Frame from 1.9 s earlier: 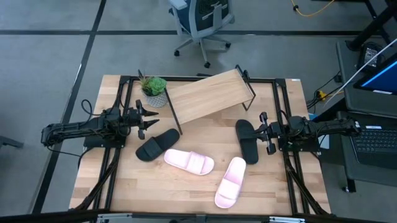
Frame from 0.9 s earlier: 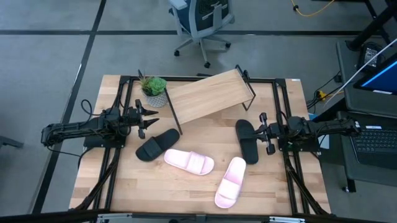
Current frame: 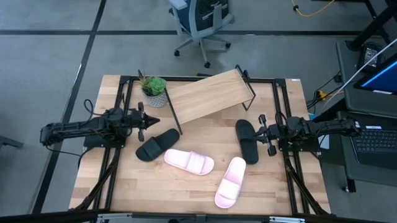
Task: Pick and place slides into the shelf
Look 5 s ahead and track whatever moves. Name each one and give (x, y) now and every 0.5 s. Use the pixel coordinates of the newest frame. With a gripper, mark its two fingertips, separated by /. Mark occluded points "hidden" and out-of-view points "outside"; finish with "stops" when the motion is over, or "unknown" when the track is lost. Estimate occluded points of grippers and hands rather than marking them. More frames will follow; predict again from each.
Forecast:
robot's left gripper: (160, 121)/(160, 121) (161, 129)/(161, 129) (159, 131)/(159, 131) (164, 126)/(164, 126) (173, 140)/(173, 140) (179, 150)/(179, 150) (183, 151)/(183, 151) stops

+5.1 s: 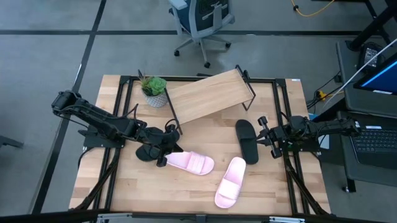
robot's left gripper: (183, 151)/(183, 151) (183, 151)/(183, 151) (182, 156)/(182, 156) (185, 153)/(185, 153) (185, 153)/(185, 153) (186, 151)/(186, 152) (186, 148)/(187, 155) (186, 148)/(187, 155) (186, 148)/(187, 155) (185, 149)/(188, 155) (187, 154)/(190, 159)

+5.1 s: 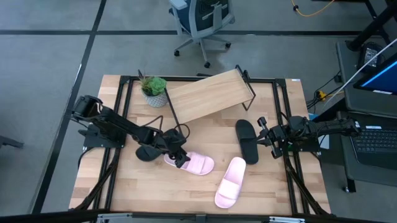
pink slide sandal: (189, 162) (189, 162) (189, 162) (189, 162) (189, 162) (189, 162) (192, 162) (198, 161) (203, 161) (200, 149) (196, 137)
robot's left gripper: (187, 155)/(190, 160) (189, 158)/(192, 164) (190, 159)/(193, 164) (191, 160)/(192, 164) (191, 161)/(192, 163) (192, 161)/(192, 161) (193, 163)/(193, 163) (197, 168)/(197, 168) (198, 161)/(198, 161) (193, 145)/(193, 145) (191, 136)/(191, 136)

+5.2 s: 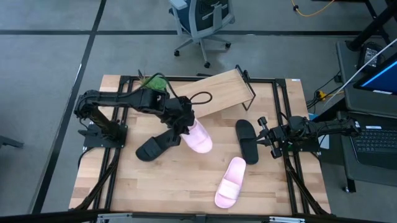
pink slide sandal: (194, 132) (193, 122) (192, 109) (188, 105) (187, 106) (185, 104) stops
robot's left gripper: (188, 133)/(188, 133) (187, 124)/(187, 124) (187, 110)/(187, 110) (183, 107)/(183, 107) (182, 106)/(182, 107) (181, 106)/(181, 106) (179, 106)/(179, 106) (179, 105)/(179, 105) (178, 106)/(178, 106) (178, 106)/(178, 106) (179, 102)/(179, 104)

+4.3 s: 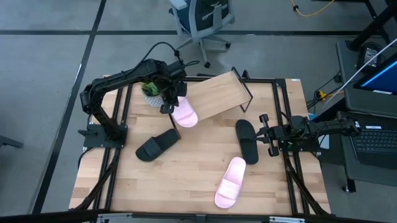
robot's left gripper: (178, 106)/(178, 106) (180, 103)/(179, 105) (179, 102)/(179, 104) (179, 103)/(179, 103) (178, 104)/(178, 104) (177, 100)/(177, 101) (177, 94)/(177, 97) (181, 86)/(181, 88) (179, 99)/(179, 100) (186, 126)/(186, 126) (180, 144)/(180, 144)
robot's right gripper: (250, 139)/(250, 139) (250, 139)/(250, 139) (250, 139)/(250, 139) (250, 139)/(250, 139) (250, 139)/(250, 139) (250, 139)/(250, 139) (250, 139)/(250, 139) (251, 138)/(251, 138) (254, 136)/(253, 136) (250, 147)/(250, 147) (247, 160)/(247, 160)

